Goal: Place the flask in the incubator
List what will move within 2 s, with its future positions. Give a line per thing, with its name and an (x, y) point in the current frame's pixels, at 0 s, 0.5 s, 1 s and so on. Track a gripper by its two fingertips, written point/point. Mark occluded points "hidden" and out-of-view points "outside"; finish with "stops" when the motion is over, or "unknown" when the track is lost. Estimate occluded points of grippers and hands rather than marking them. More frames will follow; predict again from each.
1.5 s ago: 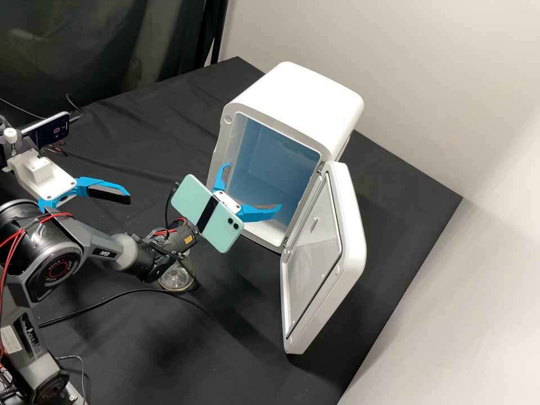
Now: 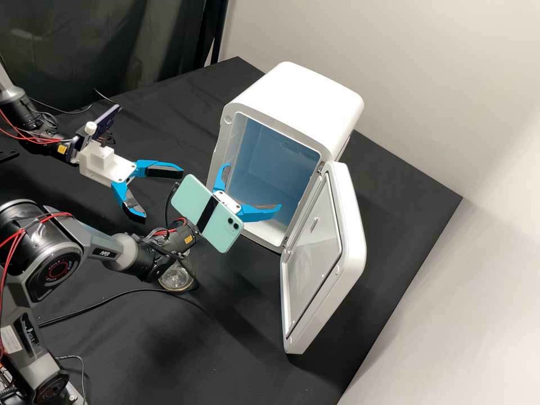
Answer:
robot's left gripper: (137, 213)/(174, 170) (150, 204)/(180, 162) (158, 203)/(184, 161) (138, 210)/(172, 165) (110, 206)/(153, 162)

